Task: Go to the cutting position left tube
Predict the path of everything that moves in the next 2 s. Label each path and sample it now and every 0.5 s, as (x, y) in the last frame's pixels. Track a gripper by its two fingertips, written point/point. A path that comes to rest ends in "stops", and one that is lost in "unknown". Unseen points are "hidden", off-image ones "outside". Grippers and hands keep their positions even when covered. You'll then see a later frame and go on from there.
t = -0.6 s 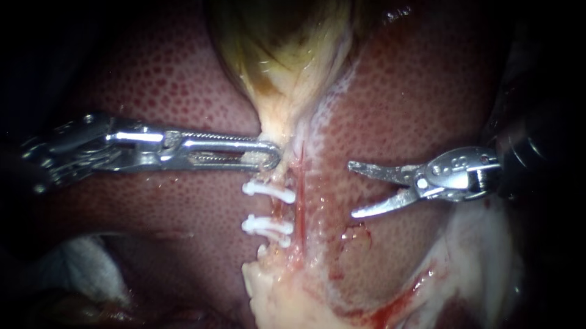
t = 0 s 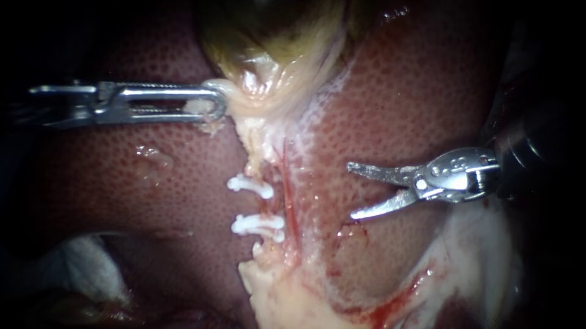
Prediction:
left gripper: (226, 101)/(229, 90) (219, 105)/(219, 94) (212, 110)/(209, 99) (212, 112)/(208, 101) (215, 114)/(211, 103)
right gripper: (347, 165)/(351, 217) (307, 174)/(305, 222) (266, 182)/(259, 227) (256, 188)/(244, 231) (238, 193)/(231, 237)

